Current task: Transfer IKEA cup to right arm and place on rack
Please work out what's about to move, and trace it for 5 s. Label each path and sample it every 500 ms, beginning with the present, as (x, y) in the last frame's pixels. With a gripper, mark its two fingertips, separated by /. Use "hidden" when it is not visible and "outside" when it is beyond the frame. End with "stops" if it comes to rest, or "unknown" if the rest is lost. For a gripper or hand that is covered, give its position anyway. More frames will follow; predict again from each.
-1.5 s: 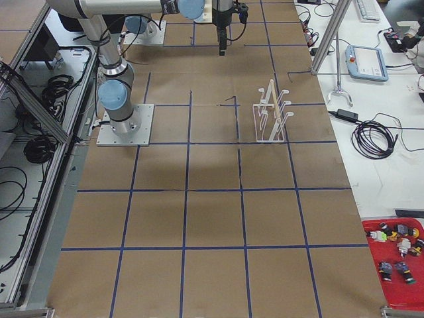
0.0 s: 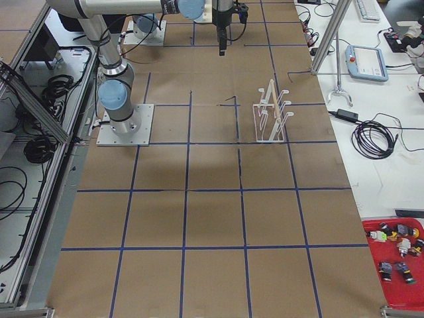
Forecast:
robot's left gripper: outside outside outside (222, 3)/(222, 10) (220, 8)/(220, 15) (219, 9)/(219, 16) (219, 12)/(219, 14) (222, 8)/(222, 8) outside outside outside
robot's right gripper: (220, 42)/(222, 55) (220, 43)/(222, 55) (220, 43)/(222, 55) (220, 43)/(222, 56) (220, 43)/(222, 56) (221, 43)/(222, 56) (221, 43)/(222, 56) (221, 43)/(222, 56) (221, 43)/(222, 56) (222, 42)/(223, 55) (235, 34)/(237, 48)

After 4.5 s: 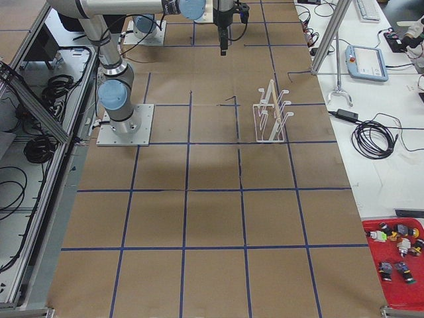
robot's left gripper: outside outside outside outside (257, 10)/(257, 10) (256, 9)/(256, 9) (256, 14)/(256, 14) stops
robot's right gripper: (222, 42)/(223, 55) (235, 34)/(237, 48) (246, 26)/(247, 43) (251, 15)/(249, 35) (253, 11)/(245, 30) (255, 13)/(246, 30) (257, 13)/(248, 29) (259, 14)/(251, 30) (265, 13)/(256, 30) (268, 13)/(259, 29) (269, 13)/(260, 29)

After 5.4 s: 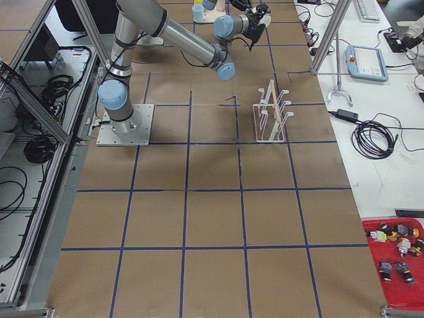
white cup: (262, 19) (262, 19) (262, 19) (263, 18) (263, 18) (264, 18) (275, 30) (288, 46) (293, 57) (295, 65) (298, 74)
robot's left gripper: (254, 16)/(254, 16) (254, 15)/(254, 15) (254, 15)/(254, 15) (257, 14)/(254, 14) (257, 9)/(247, 8) (254, 3)/(246, 2) (258, 4)/(255, 3) (258, 4)/(260, 8) outside/(243, 7) outside outside
robot's right gripper: (270, 13)/(262, 29) (270, 13)/(262, 29) (270, 15)/(263, 27) (270, 14)/(264, 26) (270, 14)/(264, 26) (273, 15)/(267, 27) (282, 26)/(279, 39) (291, 40)/(292, 53) (303, 55)/(307, 66) (306, 62)/(310, 71) (305, 69)/(308, 79)

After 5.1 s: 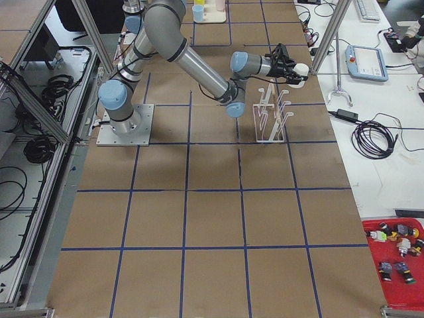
white cup: (298, 76) (295, 81) (292, 86) (289, 92) (285, 97) stops
robot's left gripper: outside outside outside outside outside (200, 0)/(200, 7) (199, 7)/(199, 15) (197, 10)/(197, 16) (197, 13)/(198, 14) (201, 7)/(201, 7) outside
robot's right gripper: (304, 70)/(308, 79) (302, 75)/(305, 85) (298, 77)/(301, 87) (298, 78)/(301, 88) (296, 75)/(300, 89) (298, 68)/(303, 81) (295, 45)/(301, 59) (286, 21)/(291, 38) (277, 9)/(282, 27) (278, 9)/(279, 29) (276, 6)/(275, 26)

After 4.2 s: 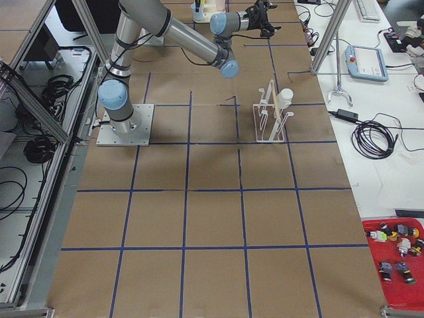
light blue cup: (197, 11) hidden hidden hidden hidden hidden hidden hidden (255, 2) stops
robot's left gripper: (198, 12)/(198, 13) outside outside outside outside outside outside outside (252, 6)/(251, 6) (251, 10)/(250, 10) (253, 7)/(252, 7)
robot's right gripper: (277, 9)/(281, 28) (277, 7)/(277, 27) (276, 5)/(273, 25) (274, 4)/(269, 23) (273, 3)/(268, 21) (273, 3)/(268, 21) (273, 4)/(268, 22) (273, 4)/(268, 22) (273, 6)/(268, 24) (273, 7)/(267, 25) (275, 12)/(268, 29)

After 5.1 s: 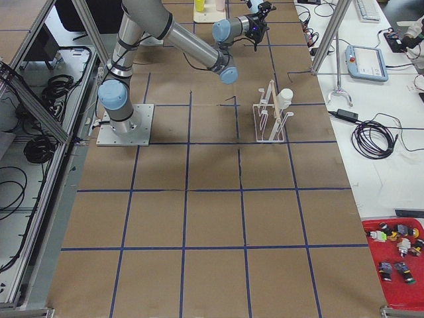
light blue cup: (256, 5) (258, 8) (260, 11) stops
robot's right gripper: (274, 12)/(267, 30) (274, 14)/(266, 29) (272, 10)/(264, 25) (272, 8)/(264, 23) (272, 10)/(264, 25) (271, 11)/(263, 26) (271, 7)/(263, 22) stops

